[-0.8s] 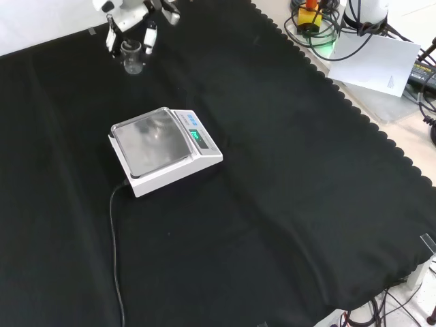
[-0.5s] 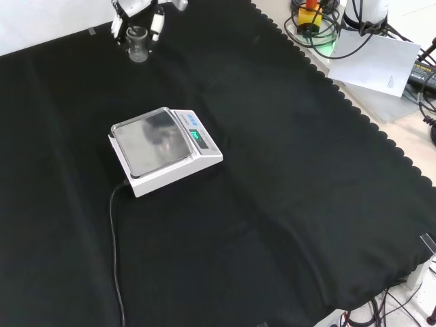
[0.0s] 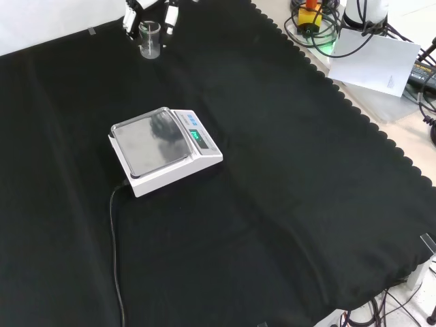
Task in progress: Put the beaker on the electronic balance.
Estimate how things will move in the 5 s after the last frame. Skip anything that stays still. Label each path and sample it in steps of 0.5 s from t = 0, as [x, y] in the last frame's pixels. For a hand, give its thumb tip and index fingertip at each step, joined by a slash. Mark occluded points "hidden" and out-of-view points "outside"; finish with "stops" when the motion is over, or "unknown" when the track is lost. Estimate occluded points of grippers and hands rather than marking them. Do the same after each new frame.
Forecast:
clear glass beaker: [150, 40] [155, 58] [155, 79] [153, 99] [151, 115] [151, 121] stops
white five-fingered robot hand: [166, 43]/[139, 42] [171, 63]/[144, 60] [170, 83]/[143, 82] [168, 103]/[142, 103] [165, 116]/[140, 120] [165, 121]/[140, 127] [165, 121]/[140, 128] [166, 121]/[139, 129] [167, 122]/[138, 130] [169, 122]/[134, 132] [170, 119]/[124, 131]

